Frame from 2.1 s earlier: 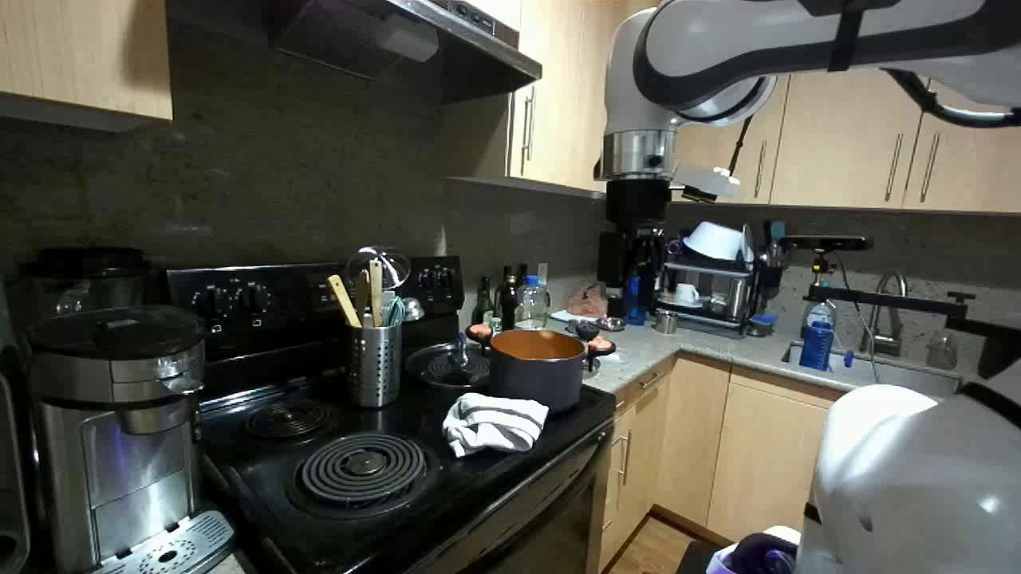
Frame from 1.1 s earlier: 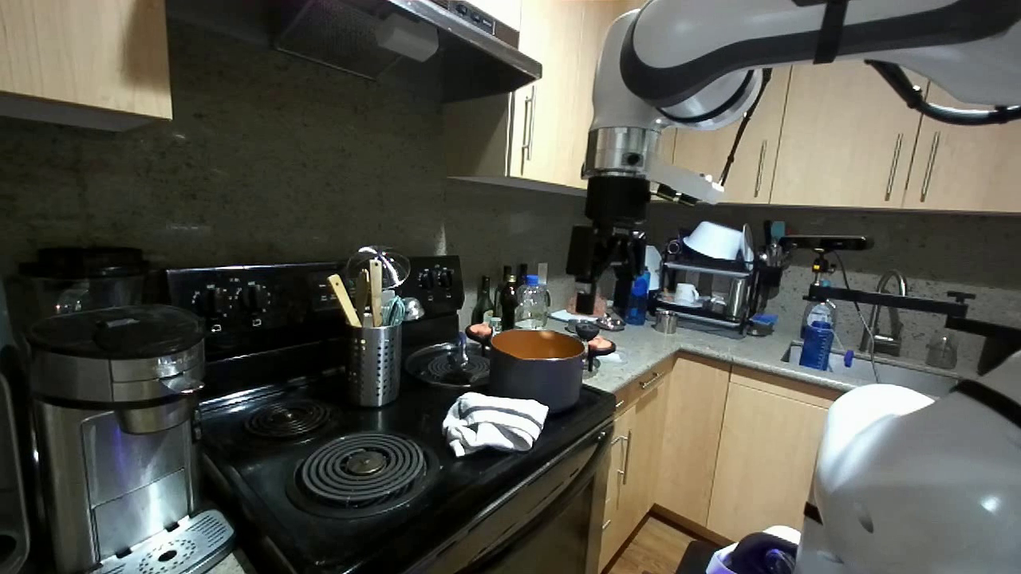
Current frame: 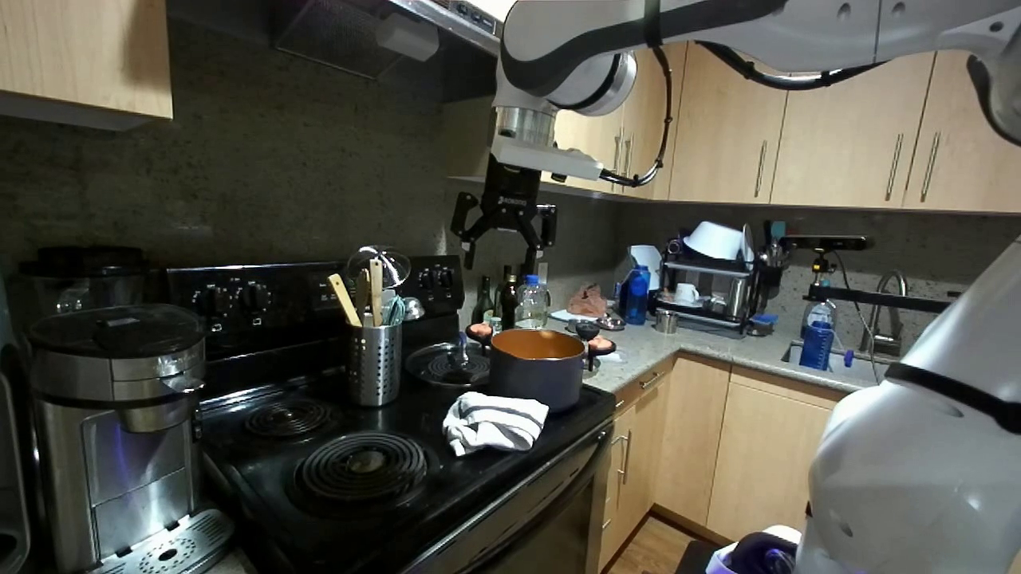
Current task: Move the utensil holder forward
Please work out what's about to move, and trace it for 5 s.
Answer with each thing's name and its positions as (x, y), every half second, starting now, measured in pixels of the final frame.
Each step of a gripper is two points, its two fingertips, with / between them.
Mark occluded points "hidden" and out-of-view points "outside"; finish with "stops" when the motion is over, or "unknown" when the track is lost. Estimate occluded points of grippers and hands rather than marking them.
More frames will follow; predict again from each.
gripper: (524, 273)/(469, 268) (527, 271)/(472, 266) (527, 276)/(476, 269) (517, 280)/(472, 276) (505, 276)/(460, 274) (480, 283)/(441, 280) (442, 303)/(409, 302) (435, 301)/(403, 300) (418, 320)/(392, 316) (399, 333)/(376, 325) (389, 333)/(368, 322)

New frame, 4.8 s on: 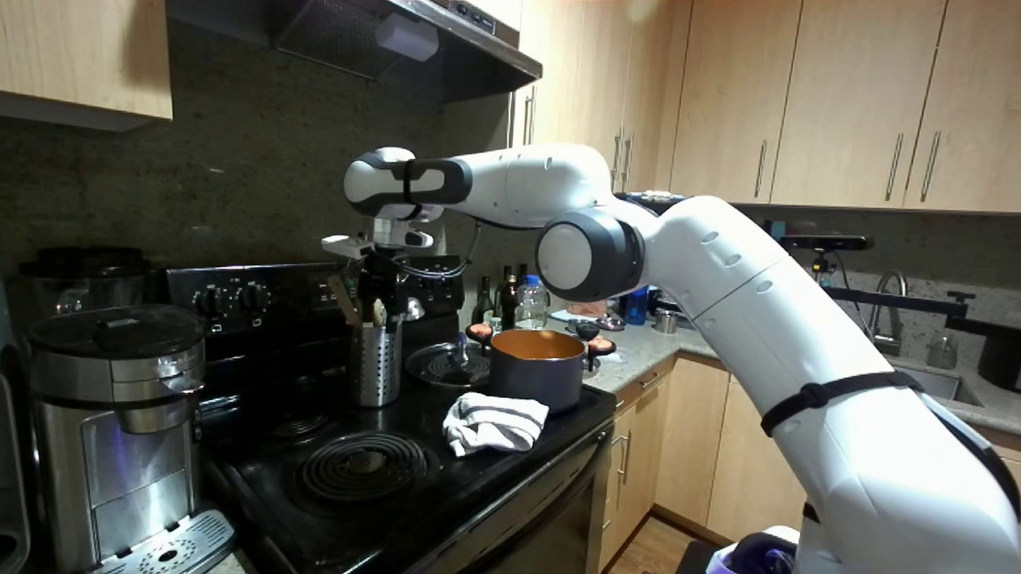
perforated steel utensil holder: (375, 364) (376, 364) (376, 364) (375, 364) (375, 365) (368, 366) (368, 367) (368, 367) (366, 357) (368, 345) (371, 337)
gripper: (391, 332)/(369, 321) (391, 334)/(370, 322) (395, 336)/(376, 323) (389, 346)/(374, 335) (376, 336)/(372, 332) (377, 334)/(376, 333) (378, 334)/(377, 333) (379, 333)/(378, 332) (377, 323)/(376, 322) (379, 312)/(378, 311) (382, 298)/(381, 298)

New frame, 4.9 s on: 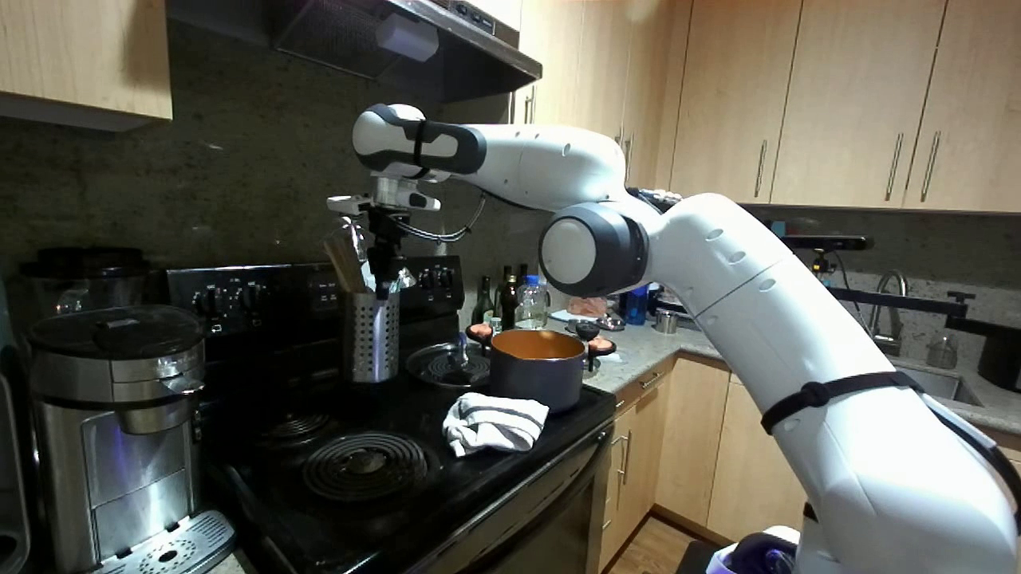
perforated steel utensil holder: (370, 335) (375, 348) (383, 359) (394, 369) (405, 378) (415, 387) (421, 388) (427, 389) stops
gripper: (382, 299)/(381, 298) (385, 310)/(385, 310) (392, 319)/(391, 319) (394, 327)/(394, 326) (413, 342)/(413, 341) (432, 349)/(431, 348) (445, 354)/(444, 353) (449, 354)/(449, 353) (451, 354)/(450, 353) (451, 353)/(450, 351) (454, 345)/(443, 329)

